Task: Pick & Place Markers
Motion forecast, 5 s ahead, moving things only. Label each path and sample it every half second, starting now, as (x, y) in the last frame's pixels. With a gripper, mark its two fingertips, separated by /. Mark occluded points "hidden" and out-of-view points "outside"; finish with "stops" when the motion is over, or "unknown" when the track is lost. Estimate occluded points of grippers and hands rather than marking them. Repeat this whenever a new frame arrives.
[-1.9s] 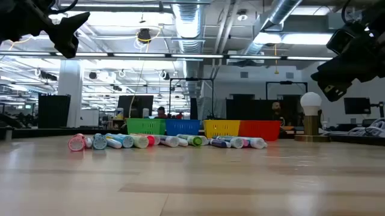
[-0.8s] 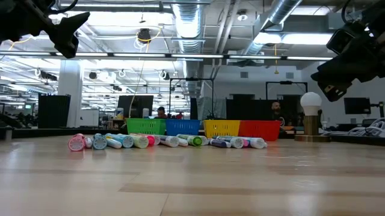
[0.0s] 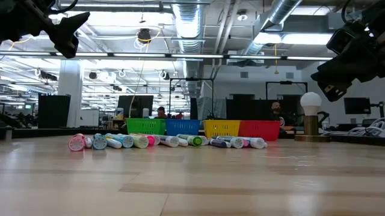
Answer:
robot's left gripper: (91, 14)/outside (91, 14)/outside (91, 14)/outside (91, 14)/outside outside outside (109, 2)/outside (118, 2)/outside (118, 14)/outside (124, 14)/outside (123, 19)/(125, 10)
robot's right gripper: (318, 73)/(313, 80) (318, 73)/(313, 80) (318, 73)/(313, 80) (318, 73)/(313, 80) (301, 20)/(297, 29) outside/(303, 1) outside/(295, 6) (261, 35)/(262, 39) (255, 87)/(258, 90) (254, 114)/(255, 115) (251, 133)/(253, 134)

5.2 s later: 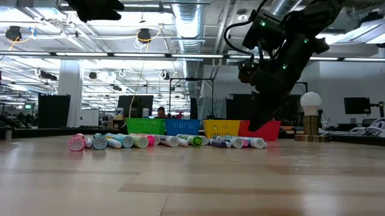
robot's right gripper: (250, 132)/(252, 132) (250, 133)/(252, 133) (250, 133)/(251, 133) (250, 133)/(251, 133) (252, 134)/(253, 134) (252, 135)/(253, 135) (251, 134)/(253, 134) (252, 135)/(254, 135) (257, 152)/(258, 150) (257, 151)/(258, 150) (257, 137)/(258, 137)

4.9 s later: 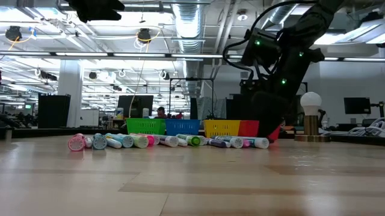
white marker: (253, 142) (248, 114) (249, 100) (255, 108) hidden hidden hidden hidden hidden hidden hidden
robot's left gripper: (123, 18)/(125, 10) (123, 18)/(125, 9) (124, 20)/(127, 8) (131, 29)/(135, 19) (133, 28)/(137, 17) (133, 26)/(137, 15) (135, 28)/(135, 14) (131, 25)/(130, 15) (134, 30)/(134, 20) (134, 33)/(135, 23) (134, 33)/(135, 23)
robot's right gripper: (258, 143)/(259, 142) (249, 112)/(251, 113) (252, 105)/(255, 106) (255, 110)/(257, 111) (253, 110)/(258, 111) (236, 98)/(242, 101) (225, 85)/(229, 89) (241, 91)/(247, 95) (247, 112)/(252, 114) (245, 130)/(251, 131) (249, 142)/(254, 142)

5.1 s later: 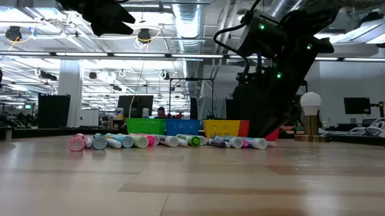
white marker with pink cap: (256, 143) (257, 143) (258, 143) (258, 131) (245, 111) (253, 103) (253, 104) (254, 105) hidden hidden hidden
robot's left gripper: (134, 33)/(135, 23) (134, 33)/(135, 23) (134, 33)/(135, 23) (134, 33)/(135, 23) (134, 33)/(135, 23) (134, 33)/(135, 23) (134, 33)/(135, 23) (137, 34)/(133, 17) (137, 32)/(134, 15) (139, 30)/(135, 12) (140, 27)/(136, 9)
robot's right gripper: (249, 143)/(254, 143) (250, 146)/(256, 146) (255, 147)/(256, 147) (253, 134)/(255, 134) (241, 113)/(242, 113) (250, 105)/(252, 105) (252, 106)/(255, 106) (250, 108)/(254, 107) (247, 103)/(250, 102) (233, 85)/(237, 86) (224, 74)/(229, 76)

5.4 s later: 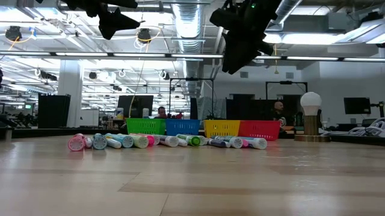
robot's left gripper: (141, 26)/(137, 8) (141, 25)/(137, 7) (141, 25)/(137, 6) (141, 24)/(138, 6) (143, 20)/outside (143, 21)/outside (143, 19)/outside stops
robot's right gripper: (225, 72)/(229, 74) (225, 72)/(229, 74) (216, 66)/(222, 69) (215, 71)/(222, 75) (215, 104)/(223, 107) (221, 115)/(229, 118) (224, 120)/(232, 123) (226, 130)/(234, 132) (232, 135)/(239, 136) (236, 136)/(244, 137) (230, 134)/(238, 136)

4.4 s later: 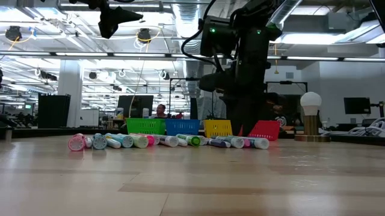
teal and white marker: (254, 143) (251, 143) (253, 143) (251, 143) (251, 143) (251, 143) (259, 142) (265, 142) (265, 142) (261, 142) (259, 142)
robot's right gripper: (236, 136)/(244, 137) (230, 134)/(237, 136) (237, 136)/(244, 137) (230, 134)/(238, 136) (229, 134)/(237, 135) (229, 134)/(237, 135) (231, 137)/(238, 139) (235, 141)/(242, 143) (244, 149)/(251, 149) (244, 147)/(245, 147) (238, 135)/(240, 135)

